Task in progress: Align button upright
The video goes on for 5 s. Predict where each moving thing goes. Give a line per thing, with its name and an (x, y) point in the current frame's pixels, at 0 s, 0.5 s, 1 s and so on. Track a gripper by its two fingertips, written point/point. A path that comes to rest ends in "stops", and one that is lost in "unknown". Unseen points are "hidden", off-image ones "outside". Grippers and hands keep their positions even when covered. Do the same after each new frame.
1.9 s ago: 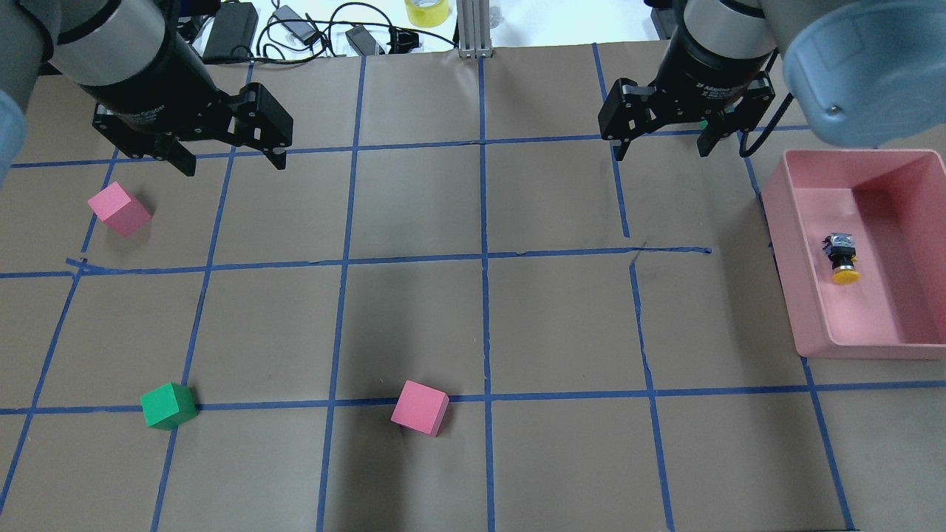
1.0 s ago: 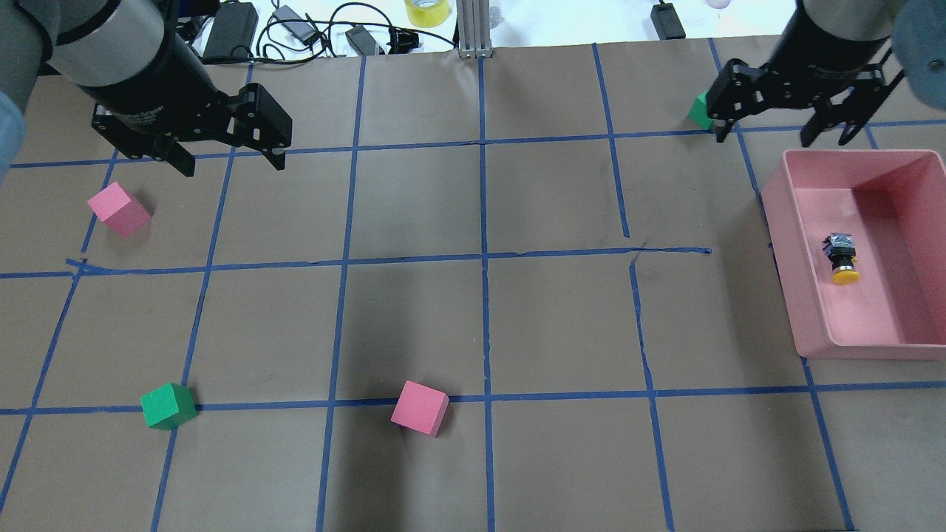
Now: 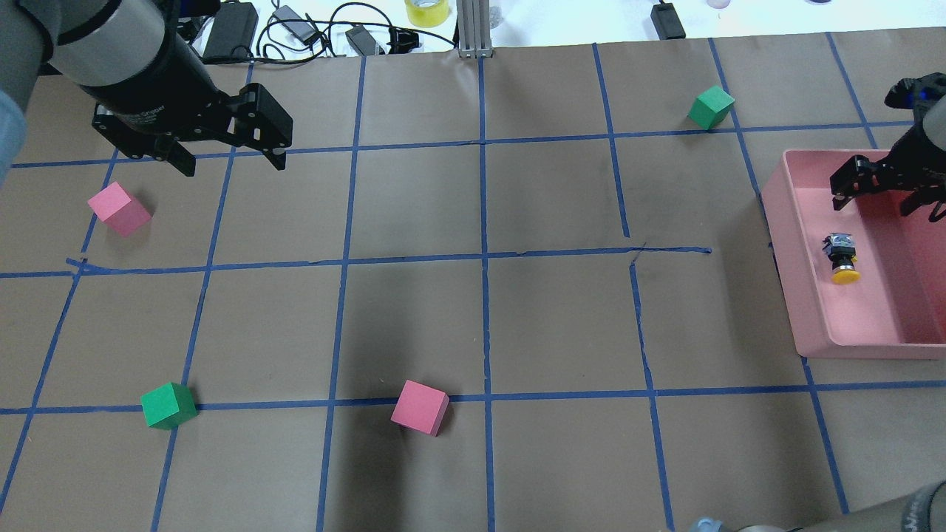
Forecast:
black push button with yellow cap: (841, 257) (841, 257) (841, 257) (841, 257) (845, 258) (848, 258) (857, 259) (874, 245) (850, 204) (741, 172) (586, 202)
robot's right gripper: (839, 206)/(900, 210) (830, 218)/(886, 217) (827, 221)/(882, 219) (822, 227)/(875, 226) (821, 240)/(873, 240) (825, 247)/(874, 246) (847, 254)/(872, 253) (857, 244)/(882, 242) (854, 196)/(881, 192) (732, 161)/(759, 155) (566, 187)/(591, 184)

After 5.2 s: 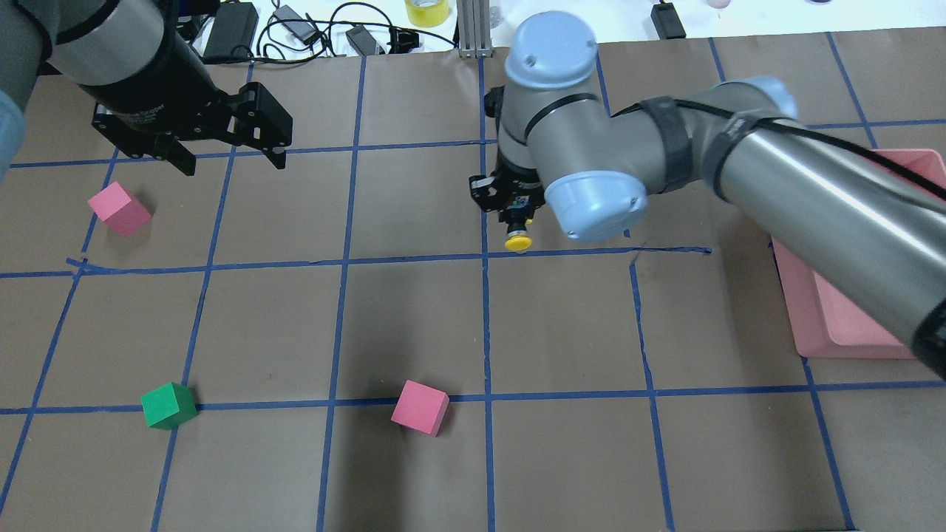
black push button with yellow cap: (517, 225) (479, 268) (467, 289) stops
robot's left gripper: (195, 168)/(278, 161) (195, 168)/(278, 161) (195, 167)/(278, 160) (196, 166)/(279, 158) (202, 174)/(282, 165) (256, 234)/(329, 225) (356, 284)/(423, 272) (418, 316)/(477, 301) (440, 316)/(494, 306) (444, 314)/(493, 307) (452, 309)/(495, 303)
robot's right gripper: (501, 216)/(526, 214) (451, 262)/(475, 260) (460, 285)/(482, 283) (460, 287)/(486, 284) (451, 278)/(507, 272) (511, 239)/(576, 232) (580, 142)/(661, 139) (639, 109)/(724, 110) (644, 122)/(727, 121) (638, 126)/(723, 120) (637, 129)/(722, 121)

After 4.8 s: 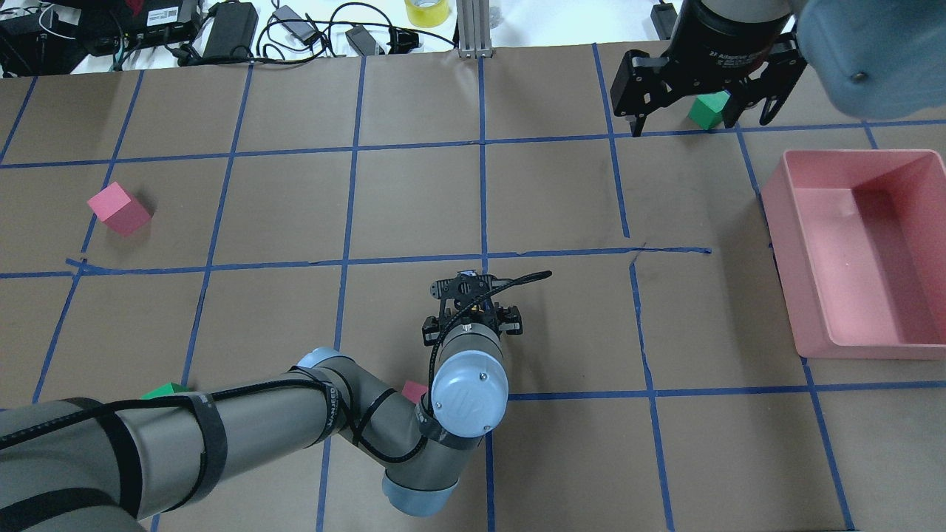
black push button with yellow cap: (470, 296) (469, 296) (469, 296) hidden hidden (452, 257) (467, 254) (479, 246) (488, 247) stops
robot's left gripper: (450, 312)/(493, 306) (455, 309)/(494, 304) (460, 313)/(484, 310) (467, 290)/(490, 288) (448, 265)/(471, 260) (442, 266)/(465, 257) (465, 266)/(483, 247) (479, 251)/(490, 229) (487, 253)/(497, 231) (482, 244)/(497, 210) (458, 213)/(483, 165)

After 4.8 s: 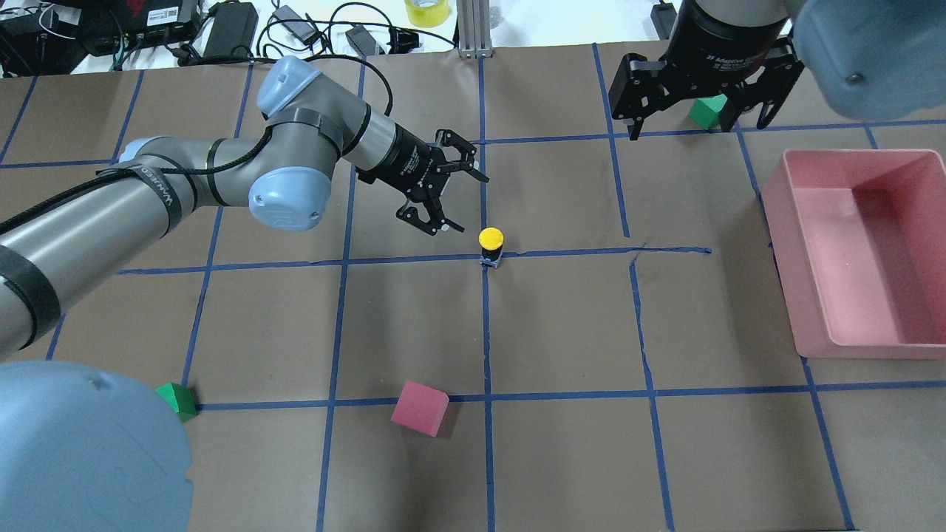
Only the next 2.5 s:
robot's left gripper: (462, 227)/(484, 182) (460, 183)/(494, 129) (396, 176)/(458, 129) (276, 187)/(358, 187) (213, 155)/(301, 169) (227, 167)/(315, 166)

